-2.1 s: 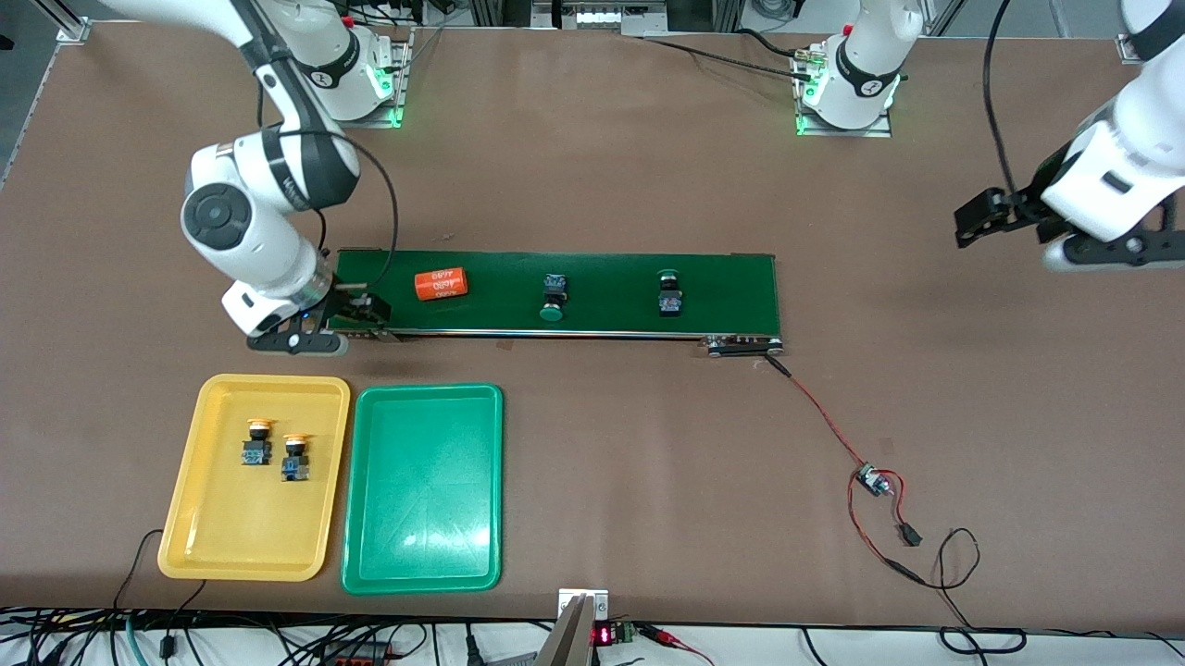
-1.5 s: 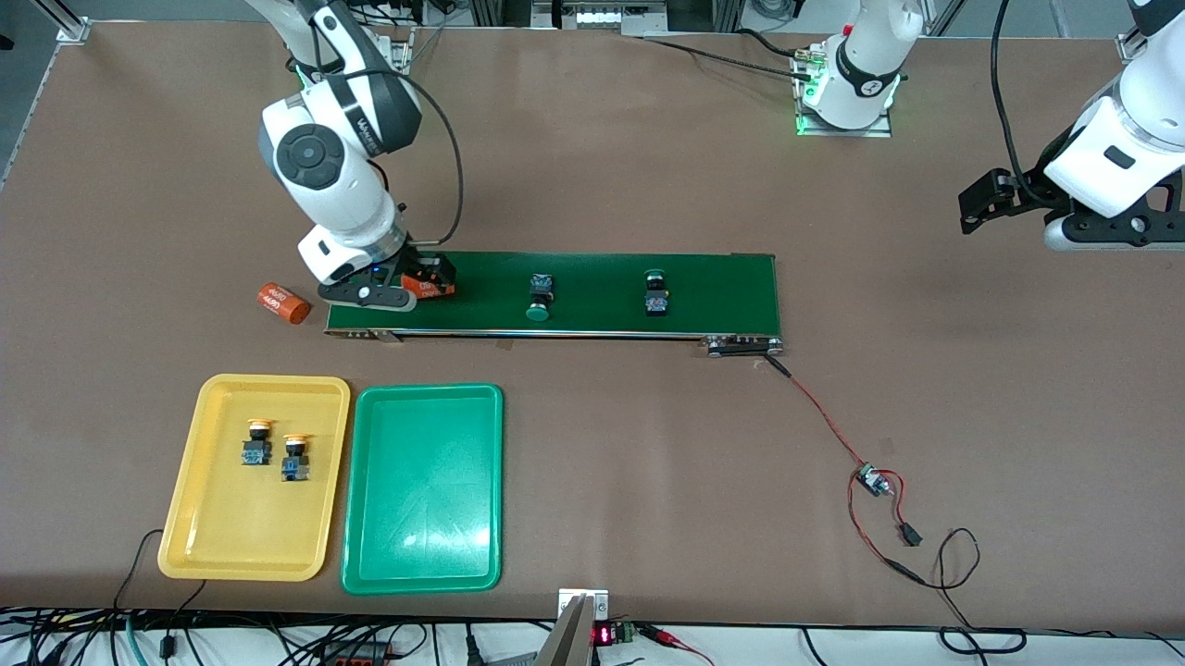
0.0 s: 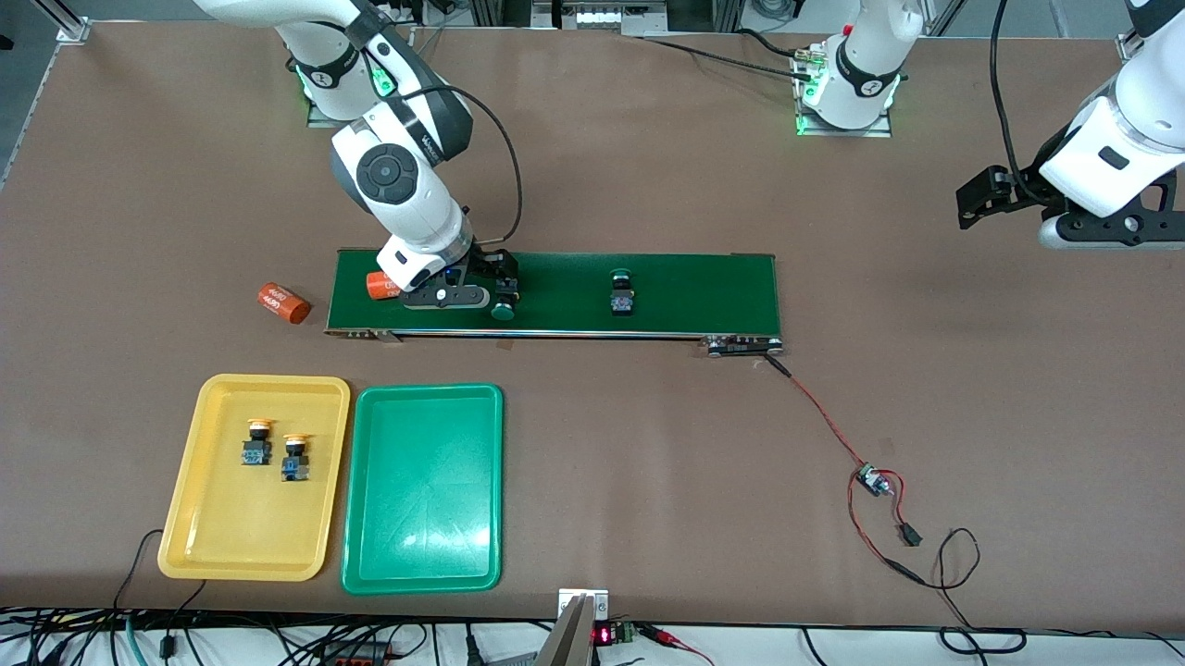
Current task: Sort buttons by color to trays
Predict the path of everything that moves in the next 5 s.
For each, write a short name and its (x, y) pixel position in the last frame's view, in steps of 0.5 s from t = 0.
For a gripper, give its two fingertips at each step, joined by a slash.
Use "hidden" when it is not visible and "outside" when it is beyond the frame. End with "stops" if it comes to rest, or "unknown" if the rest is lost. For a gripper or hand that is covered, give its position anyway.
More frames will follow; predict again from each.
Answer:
green push button: (504, 296) (493, 296) (481, 296) (469, 296) (458, 297) (440, 305) (391, 353) (394, 414) (401, 442) (407, 457) (407, 459)
green push button: (622, 292) (610, 292) (599, 292) (588, 292) (576, 291) (565, 290) (555, 290) (544, 290) (533, 290) (522, 290) (513, 290)
orange cylinder: (392, 283) (382, 283) (370, 283) (358, 283) (348, 282) (337, 281) hidden hidden (291, 254) (294, 229) (294, 215)
orange cylinder: (283, 302) (283, 302) (283, 302) (283, 302) (283, 302) (283, 302) hidden hidden (207, 351) (166, 376) (135, 395)
robot's right gripper: (454, 283)/(504, 282) (450, 285)/(500, 286) (450, 286)/(500, 287) (444, 294)/(486, 296) (451, 298)/(473, 299) (425, 315)/(448, 317) (366, 360)/(392, 362) (386, 428)/(410, 429) (383, 449)/(405, 450) (368, 451)/(418, 451) (370, 430)/(423, 431)

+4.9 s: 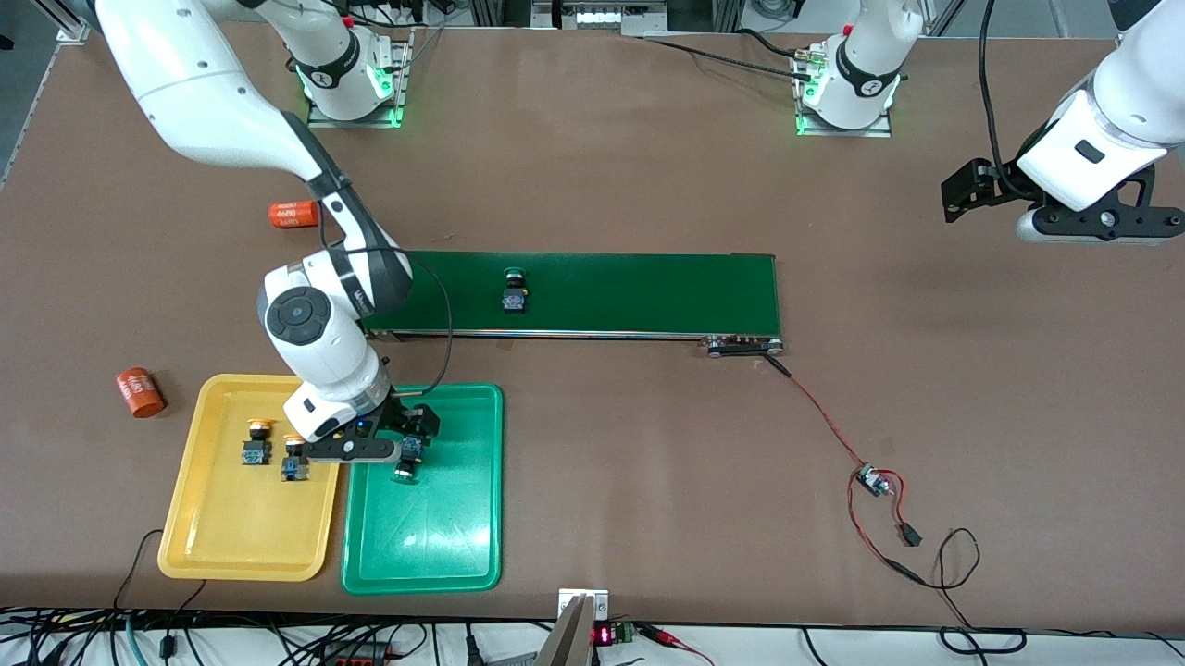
green push button: (515, 290) (504, 290) (494, 290) (484, 290) (477, 290) (470, 289) (455, 307) (440, 326) (436, 392) (446, 428) (449, 440)
orange cylinder: (294, 215) hidden hidden (300, 172) (300, 171) (300, 170) (300, 169) (300, 168) (300, 168) (300, 168) hidden
orange cylinder: (141, 392) (115, 407) (122, 404) (129, 400) stops
robot's right gripper: (372, 440)/(425, 441) (384, 367)/(441, 372) (425, 313)/(480, 316) (443, 303)/(494, 305) (446, 296)/(495, 297) (457, 298)/(484, 299) (452, 305)/(475, 306) (426, 343)/(451, 344) (421, 406)/(446, 405) (434, 442)/(458, 441) (437, 458)/(459, 457)

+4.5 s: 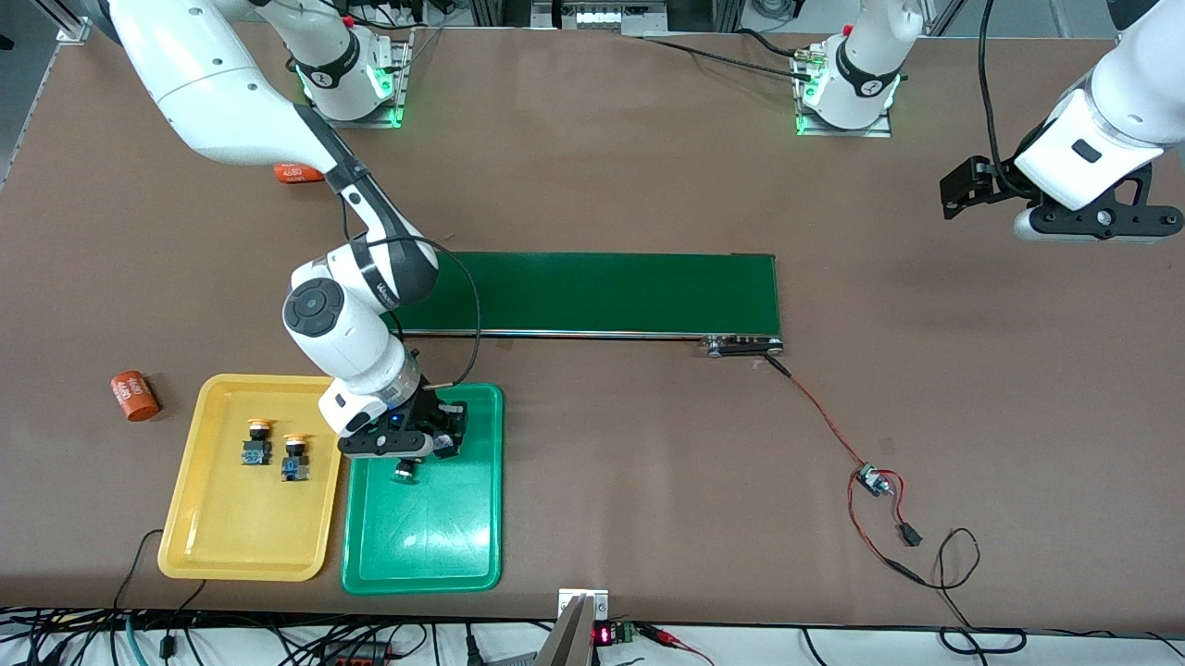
green push button: (446, 427) (449, 439) (451, 451) (454, 461) stops
robot's right gripper: (435, 441)/(458, 440) (436, 458)/(459, 457) (422, 460)/(464, 458) (403, 463)/(455, 461) (320, 430)/(380, 430) (207, 384)/(272, 382) (158, 312)/(228, 312) (128, 272)/(199, 276) (114, 254)/(185, 261) (117, 244)/(188, 250) (120, 240)/(190, 247)

